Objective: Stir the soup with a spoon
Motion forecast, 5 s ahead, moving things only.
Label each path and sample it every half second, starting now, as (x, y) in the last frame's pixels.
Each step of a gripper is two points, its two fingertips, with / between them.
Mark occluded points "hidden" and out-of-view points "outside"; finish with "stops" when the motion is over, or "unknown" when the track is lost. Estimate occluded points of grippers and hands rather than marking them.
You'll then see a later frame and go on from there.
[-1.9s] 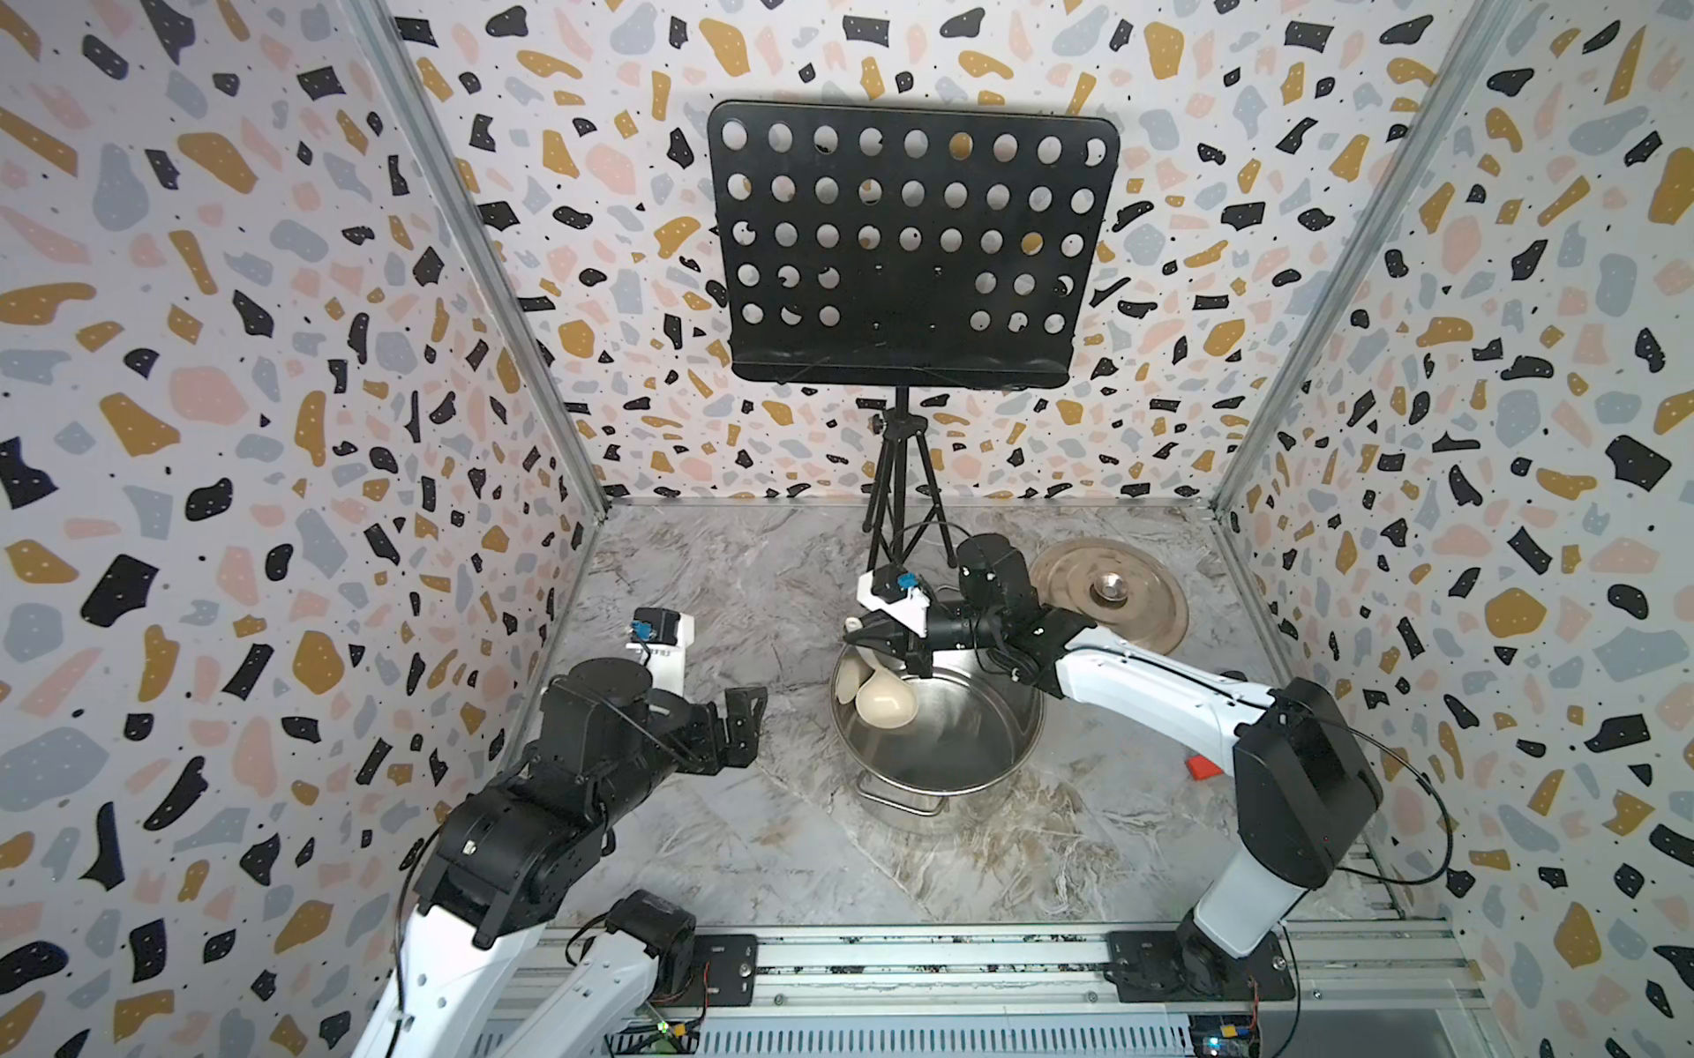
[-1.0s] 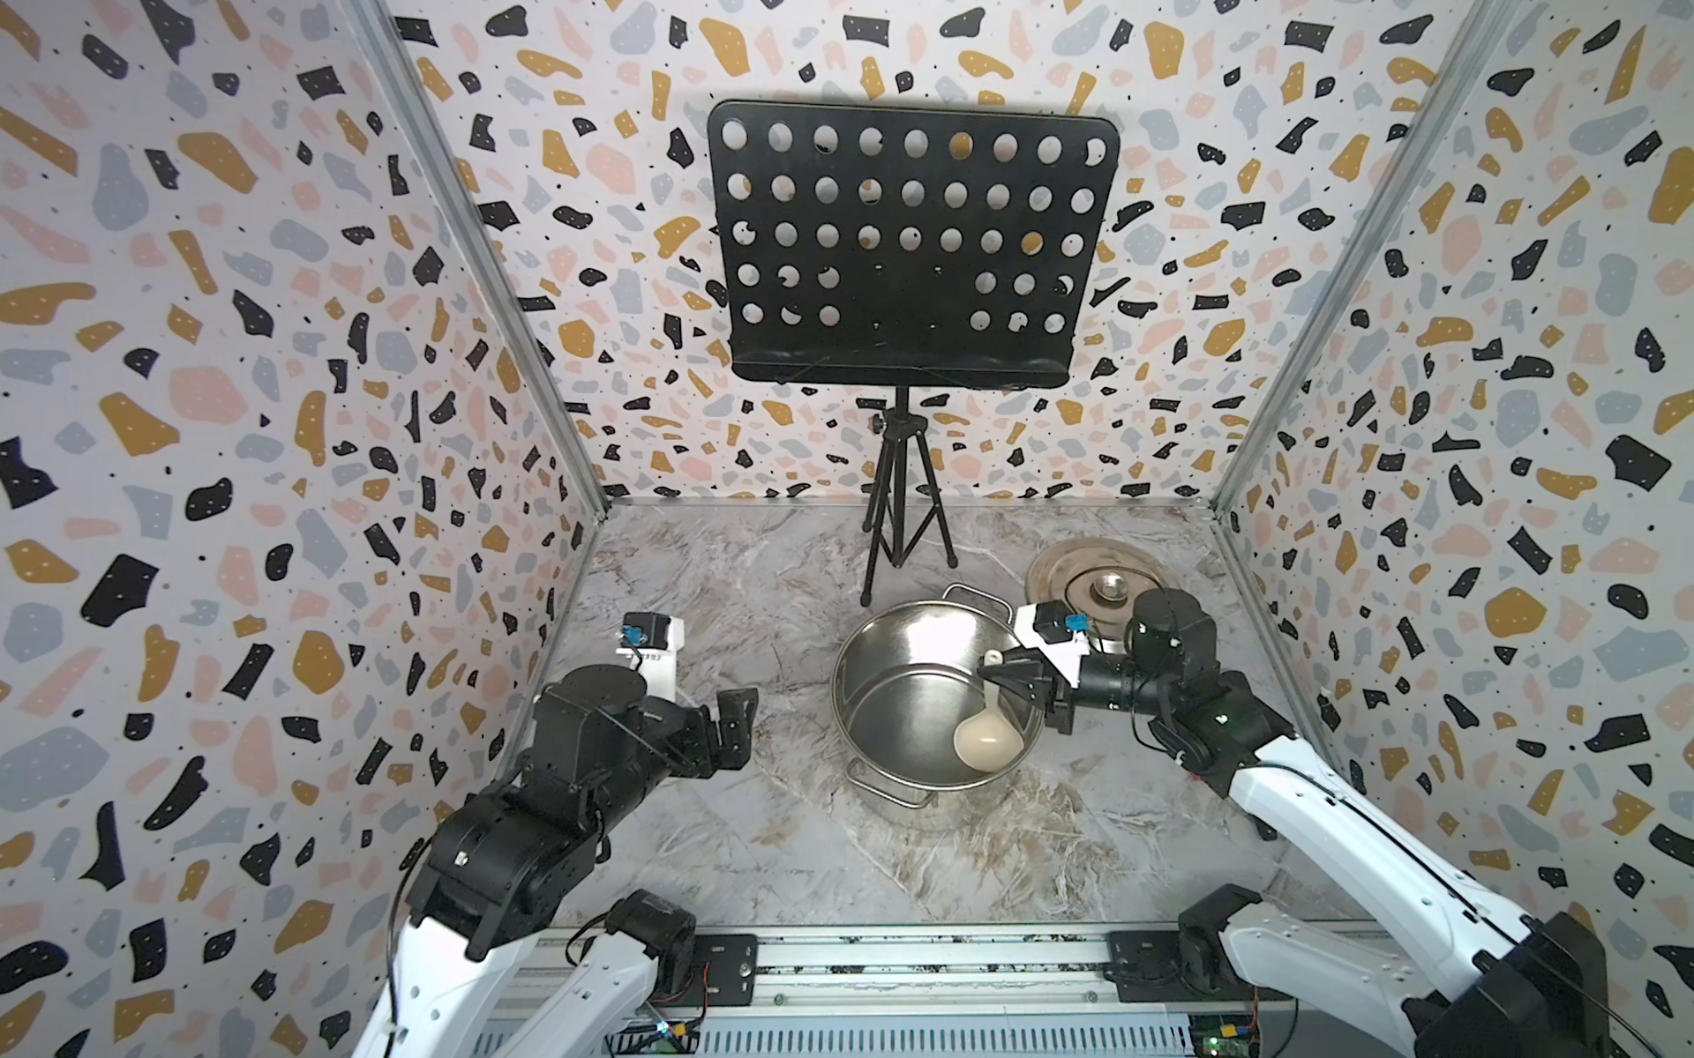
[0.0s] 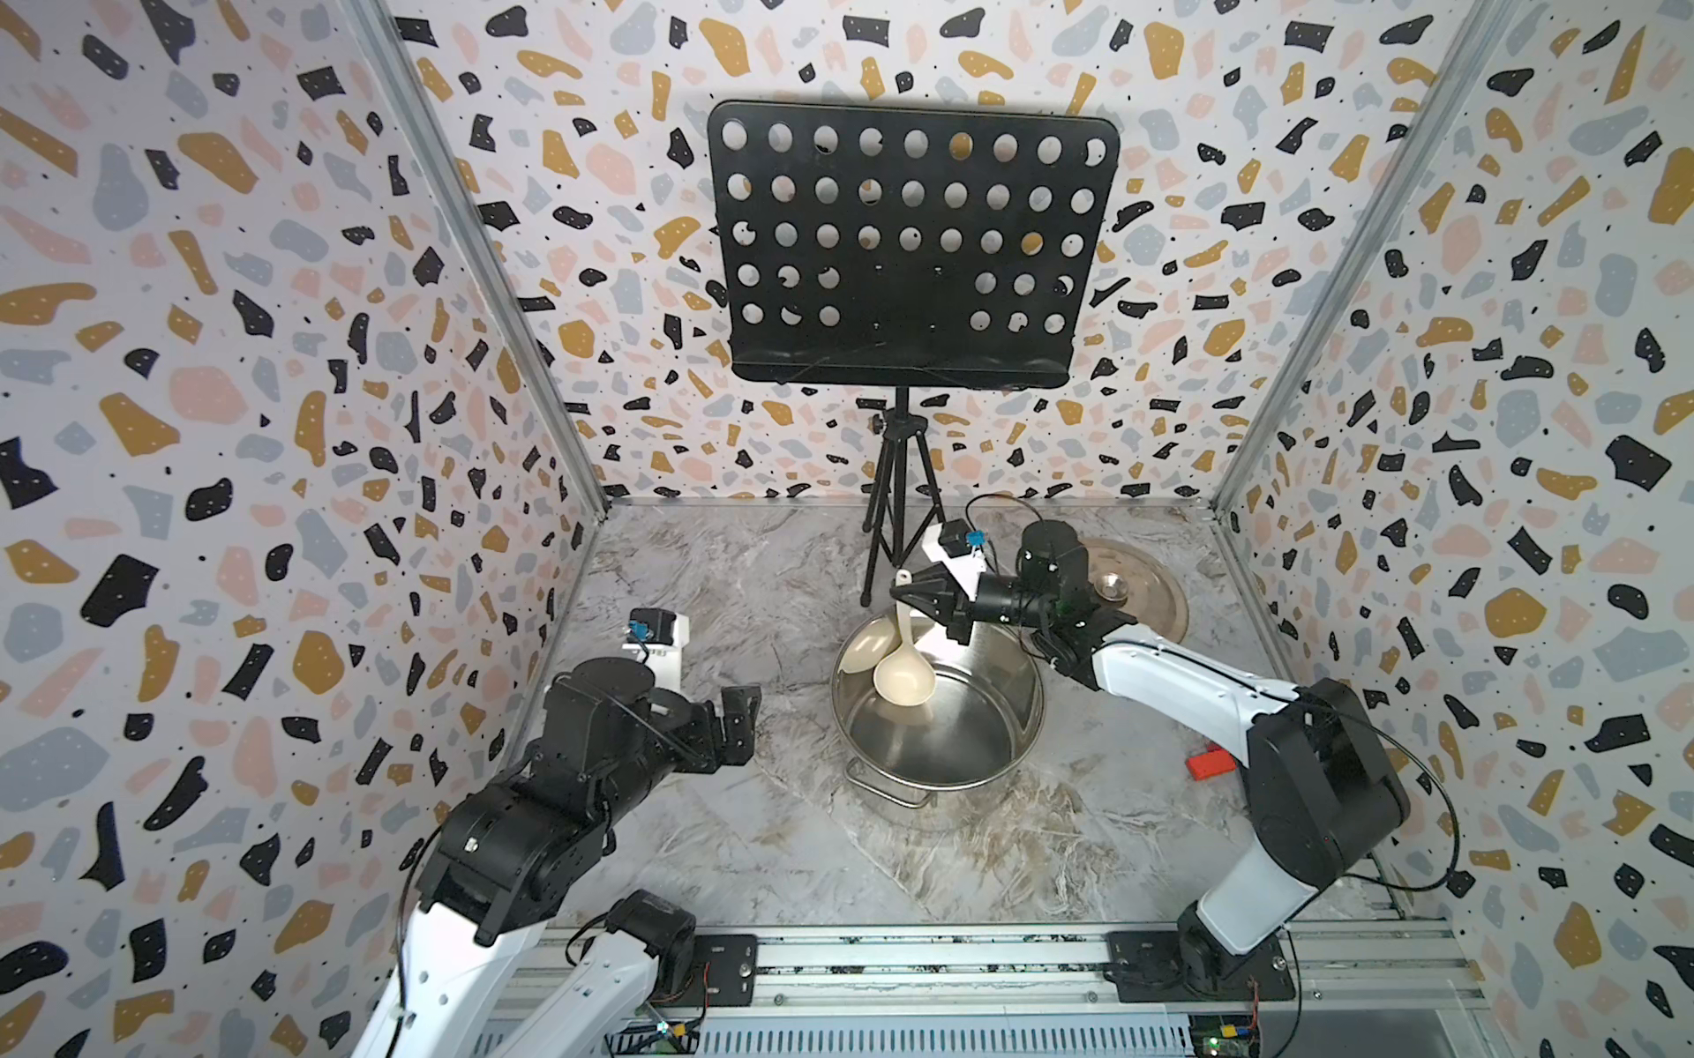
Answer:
cream ladle spoon: (903, 659) (954, 700) (931, 731) (879, 711) (943, 680) (959, 729) (965, 731) (974, 716) (983, 701) (950, 740) (894, 728)
right gripper: (895, 585)/(895, 598) (948, 630)/(948, 643) (918, 678)/(918, 691) (854, 655)/(854, 668) (929, 606)/(929, 619) (944, 672)/(944, 685) (945, 676)/(945, 689) (949, 659)/(949, 672) (952, 641)/(952, 654) (928, 694)/(928, 707) (873, 684)/(873, 698)

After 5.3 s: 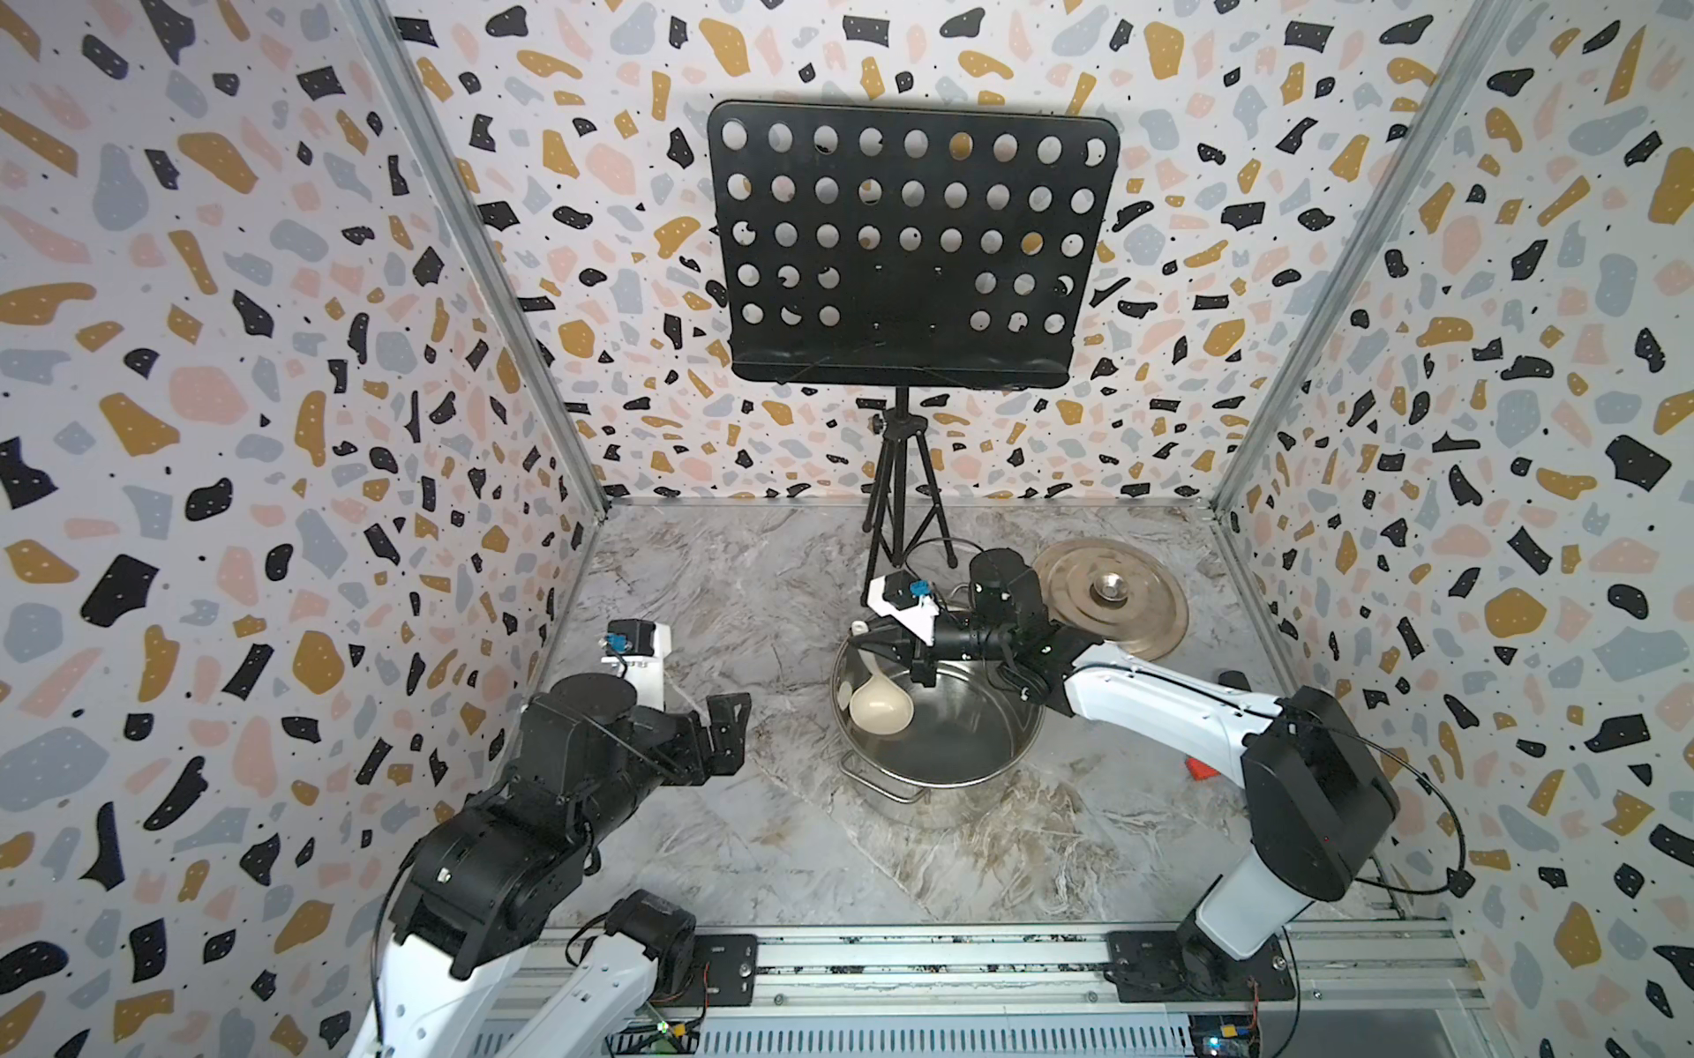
cream ladle spoon: (876, 690) (966, 667) (940, 670) (913, 674) (887, 677) (934, 709) (958, 738) (908, 747) (919, 742) (930, 737) (937, 726)
left gripper: (746, 696)/(741, 764) (746, 696)/(741, 764) (744, 698)/(738, 768) (741, 701)/(736, 771) (738, 704)/(733, 775) (747, 698)/(740, 768) (754, 693)/(746, 762) (757, 692)/(748, 759) (769, 689)/(759, 747) (782, 685)/(770, 735) (800, 677)/(788, 718)
right gripper: (852, 632)/(852, 645) (953, 606)/(953, 619) (920, 606)/(920, 619) (888, 606)/(888, 619) (855, 606)/(855, 619) (914, 644)/(914, 657) (946, 680)/(946, 693) (889, 700)/(889, 713) (903, 697)/(901, 710) (916, 693)/(914, 706) (924, 695)/(922, 708)

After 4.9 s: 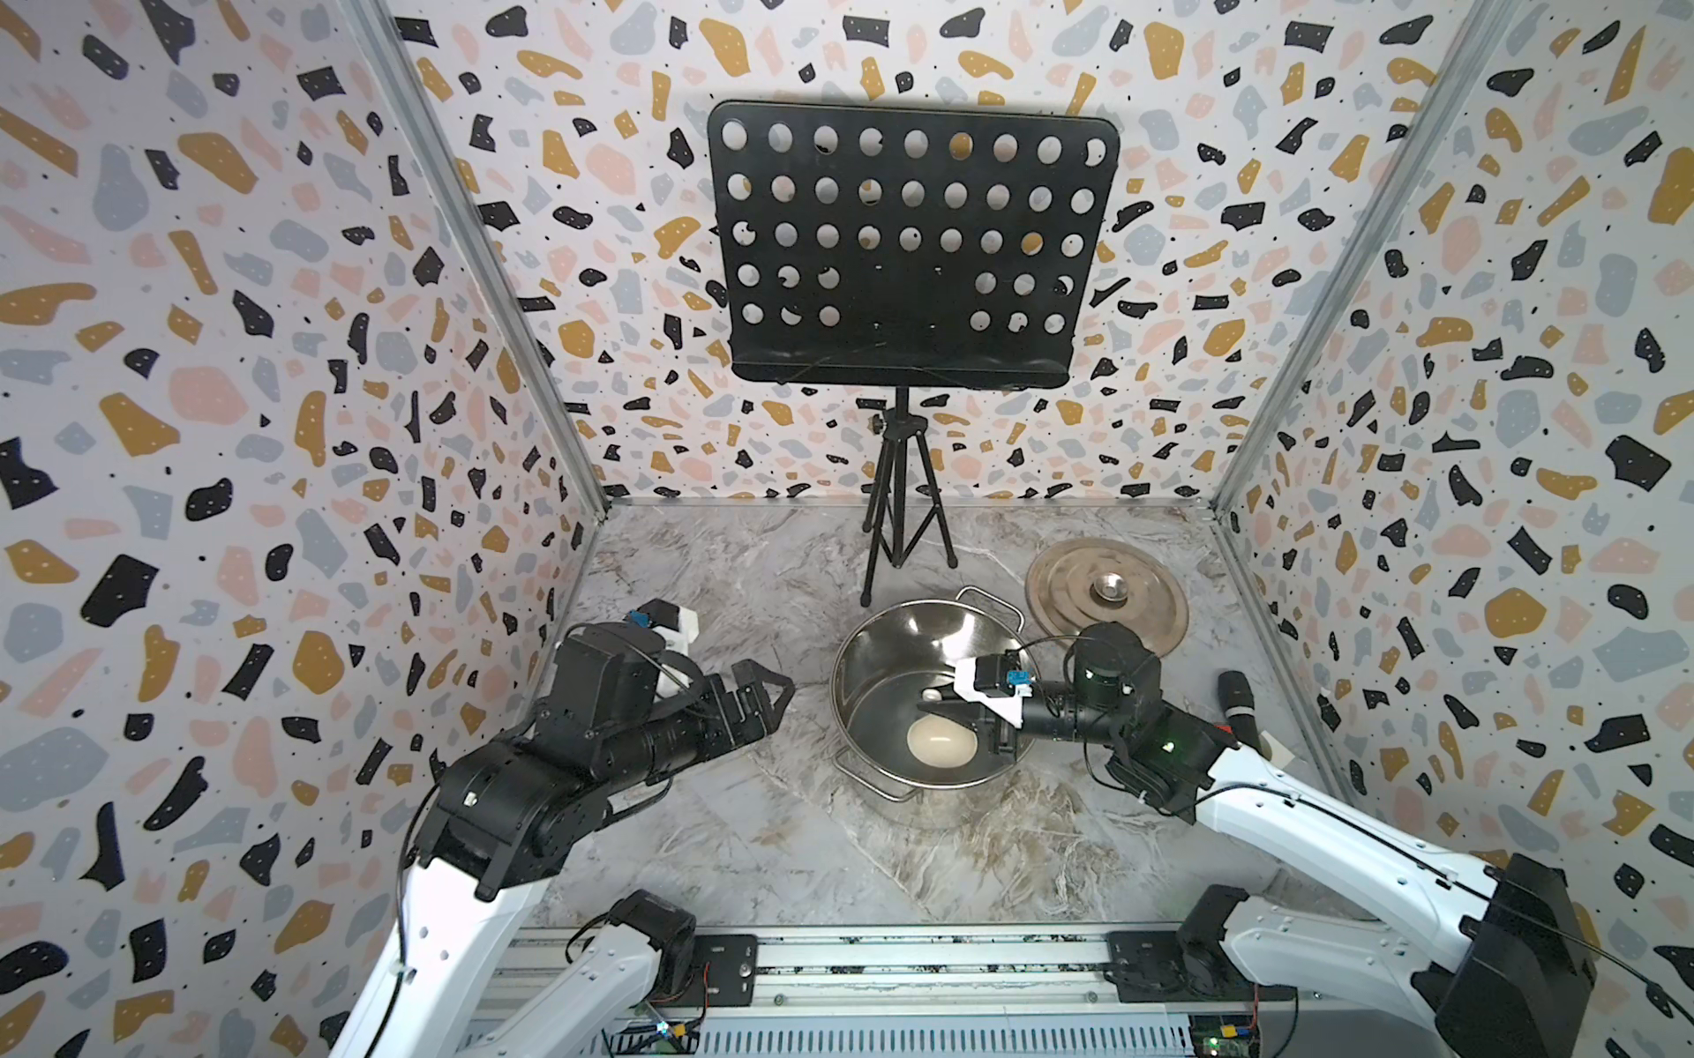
cream ladle spoon: (940, 733) (927, 701) (915, 670) (910, 647) (894, 636) (829, 653) (738, 719) (759, 700) stops
left gripper: (791, 682)/(778, 725) (836, 657)/(826, 693) (881, 632)/(874, 662) (918, 625)/(912, 647) (915, 633)/(908, 648) (847, 650)/(839, 664) (749, 709)/(733, 725) (770, 712)/(751, 716) (775, 718)/(752, 721) (780, 714)/(747, 718) (777, 689)/(745, 701)
right gripper: (926, 690)/(924, 704) (916, 715)/(915, 728) (906, 739)/(905, 752) (900, 749)/(900, 762) (909, 716)/(911, 747) (975, 655)/(980, 708) (1104, 595)/(1114, 632) (1112, 607)/(1115, 645) stops

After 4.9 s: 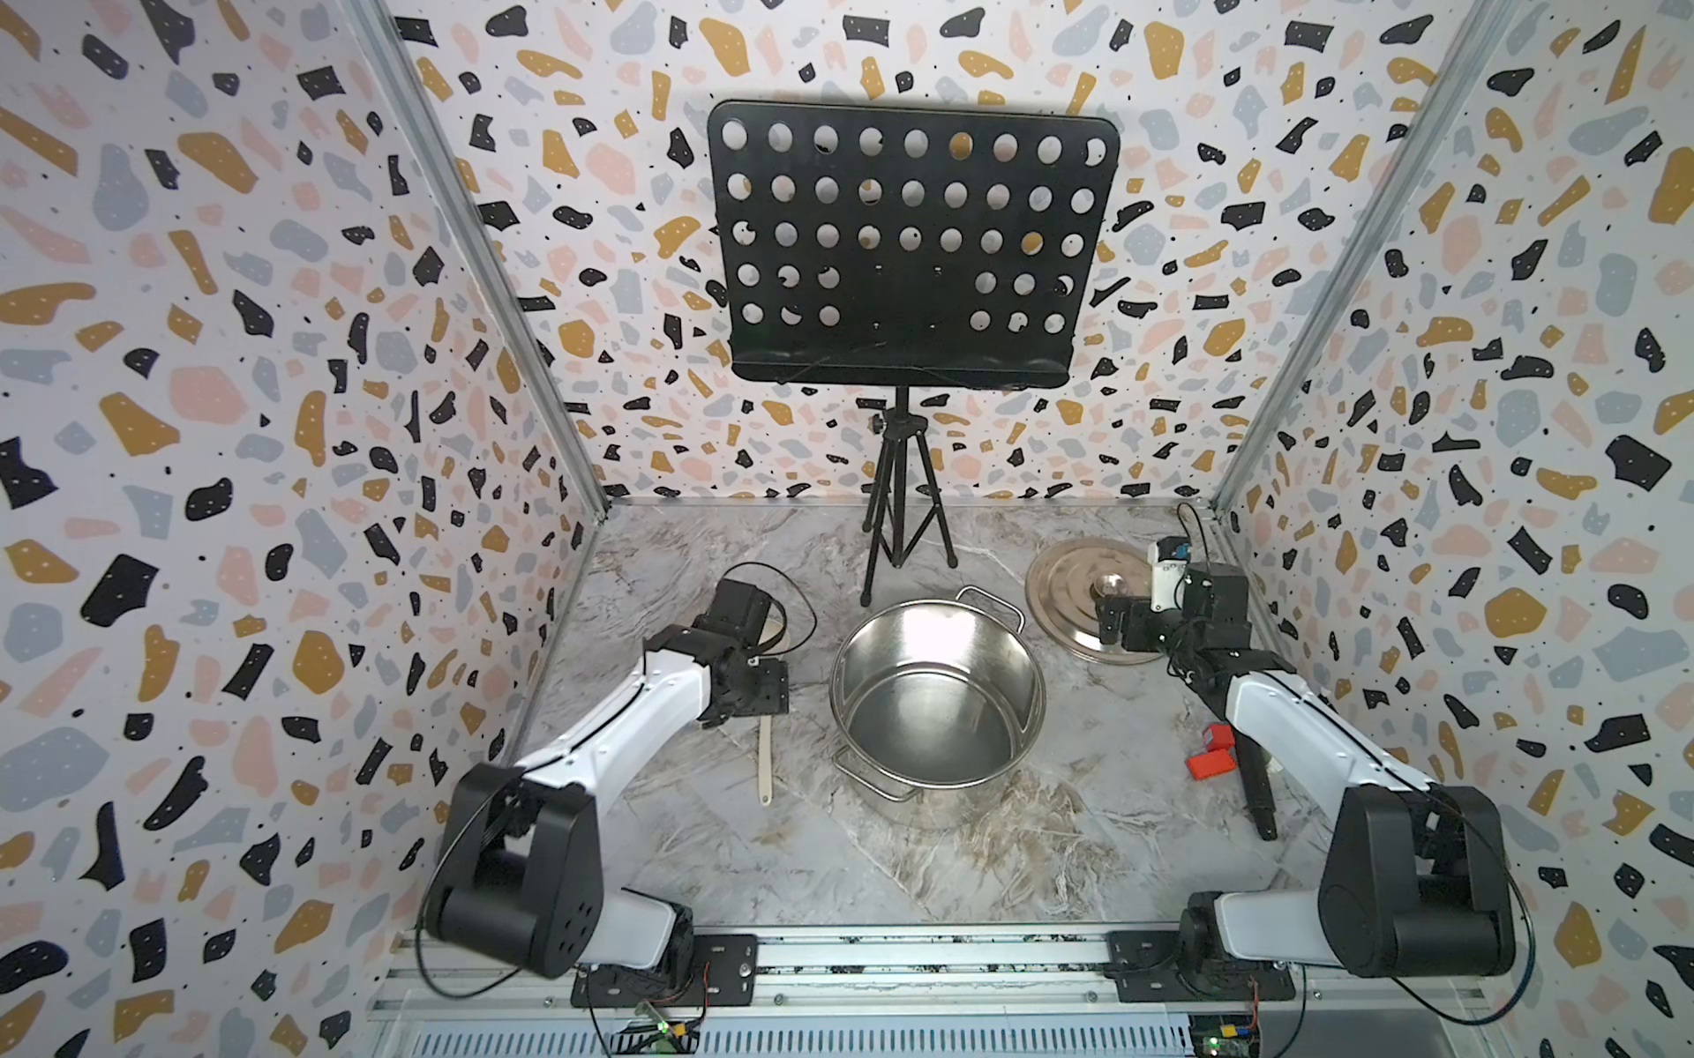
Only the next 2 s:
left gripper: (783, 704)/(744, 709) (761, 705)/(692, 709) (755, 713)/(665, 710) (756, 694)/(679, 693) (757, 674)/(694, 677)
right gripper: (1098, 600)/(1101, 643) (1101, 626)/(1105, 665) (1102, 647)/(1106, 683) (1103, 658)/(1106, 692) (1104, 669)/(1106, 701)

